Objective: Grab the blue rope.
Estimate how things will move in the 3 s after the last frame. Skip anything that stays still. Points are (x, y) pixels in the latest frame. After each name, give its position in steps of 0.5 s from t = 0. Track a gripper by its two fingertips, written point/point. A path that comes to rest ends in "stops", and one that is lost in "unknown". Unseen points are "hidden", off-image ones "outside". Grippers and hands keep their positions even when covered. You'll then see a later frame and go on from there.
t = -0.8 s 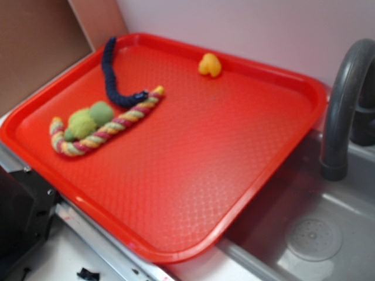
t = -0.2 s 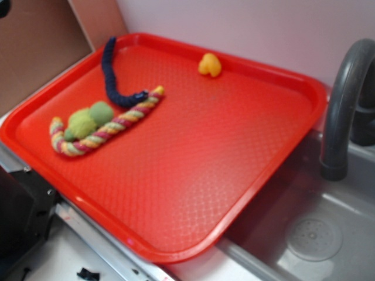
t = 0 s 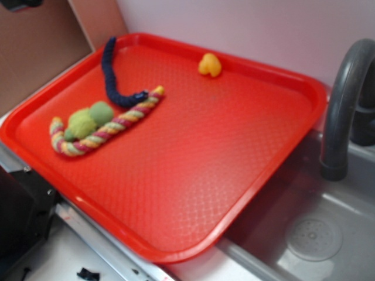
blue rope: (114, 81) (114, 81) (114, 81) (114, 81) (116, 82) (116, 72) (119, 32)
black robot gripper: (0, 32)/(22, 9) (33, 38)/(78, 18) (69, 73)/(109, 54) (92, 94)/(131, 77) (102, 95)/(127, 85) (100, 77)/(121, 72) outside

